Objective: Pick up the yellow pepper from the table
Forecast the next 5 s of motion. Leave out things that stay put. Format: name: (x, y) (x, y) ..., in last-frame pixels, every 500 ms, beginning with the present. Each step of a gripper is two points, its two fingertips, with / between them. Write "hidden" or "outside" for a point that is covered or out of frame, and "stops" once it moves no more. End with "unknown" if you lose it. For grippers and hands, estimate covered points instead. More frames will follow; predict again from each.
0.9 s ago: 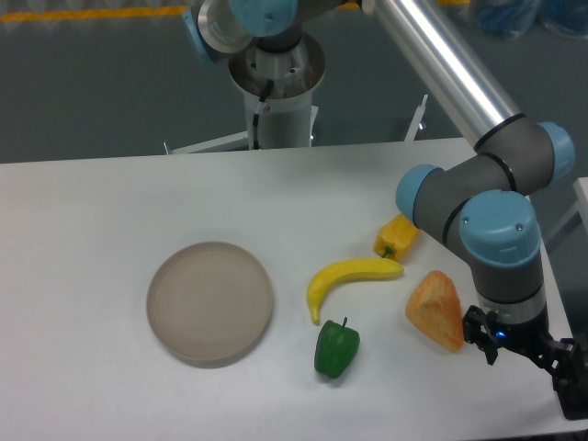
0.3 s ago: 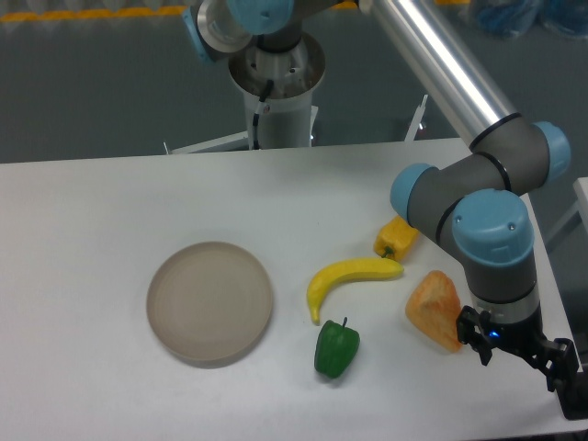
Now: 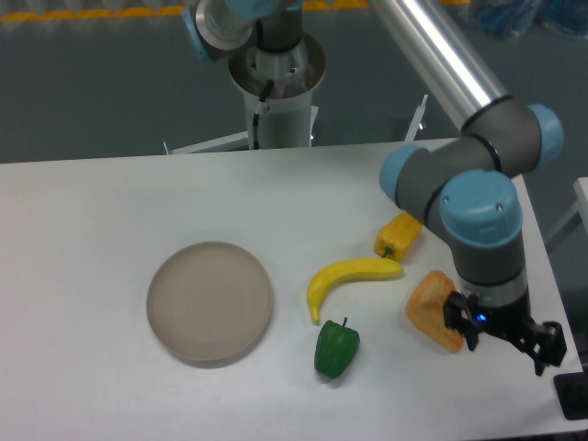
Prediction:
yellow pepper: (398, 236) (398, 236) (398, 236) (398, 236) (398, 236) (398, 236) (398, 236) (398, 236) (397, 236) (401, 239) (424, 254)
gripper: (544, 373)/(480, 349) (513, 273)/(450, 251) (503, 218)/(453, 191) (485, 218)/(440, 192) (461, 222)/(419, 197) (446, 222)/(403, 200) (437, 229)/(397, 205) (427, 232)/(388, 207) (422, 238)/(384, 213) (413, 235)/(401, 227) (443, 248)/(429, 239)

